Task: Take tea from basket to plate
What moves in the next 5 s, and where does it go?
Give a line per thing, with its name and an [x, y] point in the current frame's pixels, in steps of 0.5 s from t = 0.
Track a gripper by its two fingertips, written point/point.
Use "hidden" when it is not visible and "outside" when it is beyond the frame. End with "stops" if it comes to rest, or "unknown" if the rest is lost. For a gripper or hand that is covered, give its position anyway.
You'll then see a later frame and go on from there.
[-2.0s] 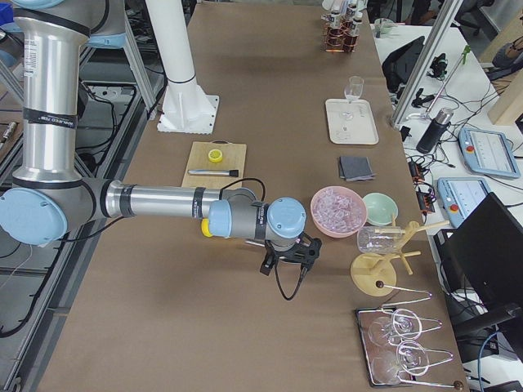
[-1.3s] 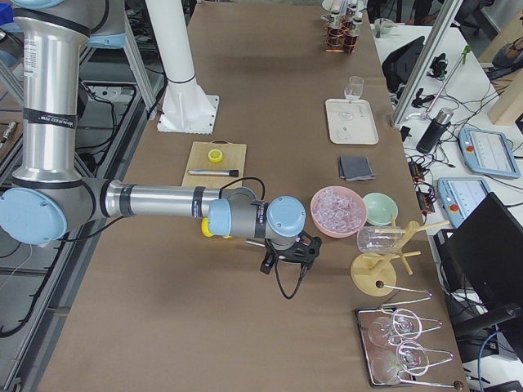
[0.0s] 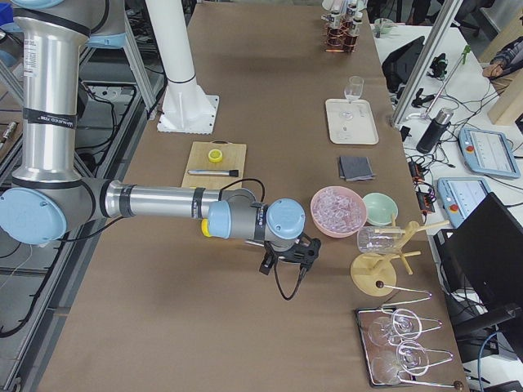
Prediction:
robot's left gripper: outside outside outside outside outside outside outside outside outside/[308, 0] outside outside
robot's right gripper: [281, 240]/[268, 265] [281, 240]/[268, 266] [281, 241]/[268, 266] [279, 242]/[266, 268] [278, 245]/[265, 271] [277, 251]/[263, 276] [278, 249]/[265, 275] [281, 246]/[268, 272] [281, 247]/[269, 272] [281, 245]/[270, 271] [278, 251]/[274, 279]

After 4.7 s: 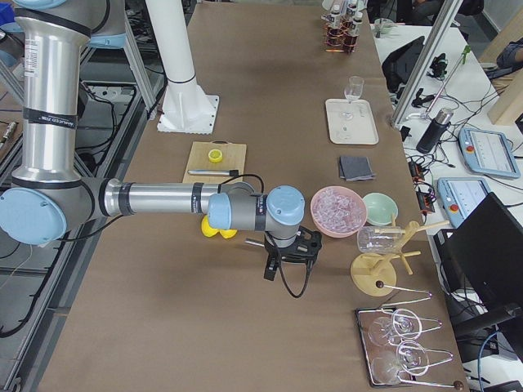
copper wire basket: [341, 33] [341, 33] [341, 33] [341, 33] [341, 33] [341, 33] [342, 30] [342, 27] [332, 30] [319, 35] [303, 48]
tea bottle with white cap: [352, 33] [352, 33] [352, 33] [352, 33] [352, 33] [353, 32] [355, 29] [357, 26] [346, 30] [331, 37] [315, 51]
tea bottle with white cap: [333, 27] [333, 27] [333, 27] [333, 27] [333, 27] [334, 27] [335, 24] [336, 21] [325, 25] [310, 30] [294, 42]
tea bottle with white cap: [347, 24] [347, 24] [347, 24] [347, 24] [347, 24] [347, 24] [347, 20] [346, 17] [336, 19] [323, 23] [309, 36]
robot's left gripper: outside outside outside outside outside outside outside outside outside outside [312, 0]/[308, 0]
robot's right gripper: [280, 247]/[271, 274] [276, 254]/[275, 282] [273, 260]/[280, 287] [271, 262]/[280, 289] [271, 262]/[279, 289] [271, 262]/[279, 289] [271, 262]/[279, 289] [270, 262]/[278, 289] [271, 255]/[279, 283] [272, 248]/[280, 275] [276, 233]/[286, 258]

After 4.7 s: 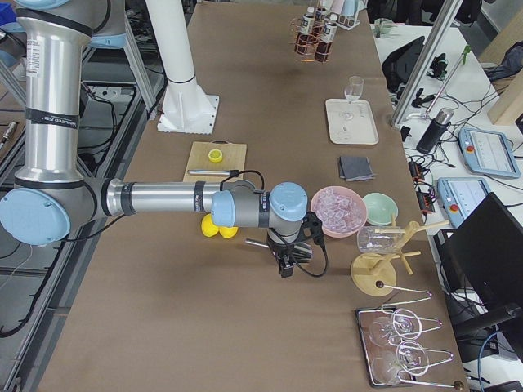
copper wire basket: [313, 38] [295, 55] [277, 72] [272, 77] [268, 80] [264, 84] [260, 89] [258, 93] [258, 96] stops
tea bottle with white cap: [325, 40] [307, 59] [290, 77] [283, 84] [279, 88] [275, 93] [270, 98] [268, 102] stops
tea bottle with white cap: [304, 33] [287, 49] [270, 66] [264, 71] [260, 75] [257, 79] [253, 83] [251, 86] [251, 89] stops
tea bottle with white cap: [318, 25] [302, 43] [287, 61] [282, 67] [280, 70] [277, 74] [274, 79] hidden hidden hidden hidden
robot's left gripper: outside [305, 5]/[301, 6] [290, 30]/[285, 30] [287, 35]/[282, 35] [282, 40]/[277, 40] [278, 43]/[273, 43] [274, 50]/[269, 50] [275, 53]/[270, 52] [275, 54]/[270, 53] [273, 56]/[268, 55] [271, 57]/[266, 56]
robot's right gripper: [274, 243]/[282, 270] [278, 227]/[289, 251] [285, 213]/[299, 235] [288, 203]/[304, 222] [286, 195]/[305, 210] [286, 196]/[307, 208] [301, 192]/[324, 202] [302, 182]/[326, 190] [292, 154]/[307, 170] [288, 103]/[286, 123] [282, 73]/[272, 89]

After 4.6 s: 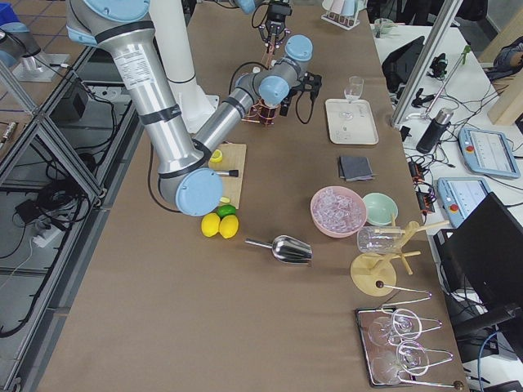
copper wire basket: [259, 99] [259, 99] [259, 99] [259, 99] [261, 98] [263, 96] [274, 85] [284, 75] [300, 60] [318, 42] [328, 34]
tea bottle with white cap: [268, 106] [269, 106] [269, 105] [271, 102] [275, 93] [284, 86] [315, 94] [346, 101] [354, 106] [353, 110] [352, 113]
tea bottle with white cap: [252, 92] [251, 93] [251, 93] [251, 93] hidden hidden hidden [279, 66] [292, 54] [310, 39] [320, 32]
tea bottle with white cap: hidden hidden hidden hidden hidden hidden hidden [297, 58] [307, 47] [322, 31] [330, 25]
robot's left gripper: [272, 57]/[267, 56] [271, 57]/[266, 56] [271, 57]/[266, 56] [271, 57]/[266, 56] [271, 56]/[266, 55] [271, 55]/[266, 54] [273, 53]/[268, 52] [285, 32]/[280, 31] [300, 11]/[296, 10] outside outside
robot's right gripper: [287, 96]/[283, 116] [281, 73]/[271, 88] [278, 78]/[268, 91] [280, 82]/[273, 91] [280, 79]/[276, 85] [294, 61]/[289, 68] [326, 56]/[322, 63] [356, 77]/[353, 84] [358, 84]/[358, 91] [356, 88]/[356, 95] [354, 91]/[354, 98]

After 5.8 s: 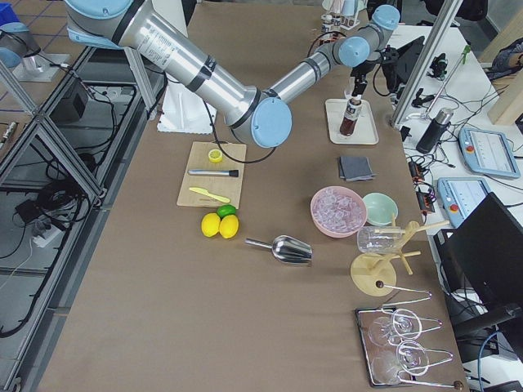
copper wire basket: [333, 34] [332, 37] [330, 39] [330, 41] [331, 43] stops
robot's left gripper: [337, 4]/[334, 4] [340, 3]/[336, 3] [341, 3]/[337, 4] [341, 6]/[337, 6] [344, 6]/[332, 7] [346, 4]/[330, 6] outside outside outside outside outside
robot's right gripper: [352, 78]/[353, 96] [335, 98]/[335, 117] [321, 160]/[315, 179] [303, 214]/[296, 237] [300, 234]/[291, 257] [298, 222]/[290, 244] [299, 210]/[293, 233] stops

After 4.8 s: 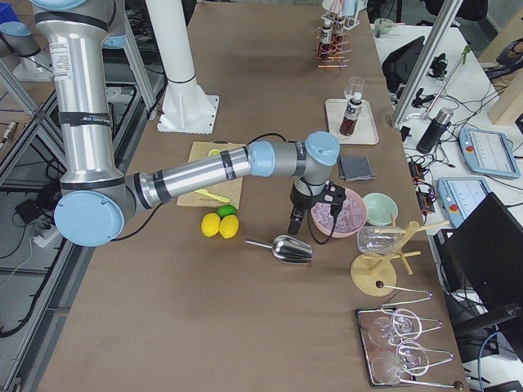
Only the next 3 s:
robot's right gripper: [297, 210]/[291, 233] [297, 211]/[291, 233] [294, 221]/[288, 244] [293, 245]/[289, 272] stops

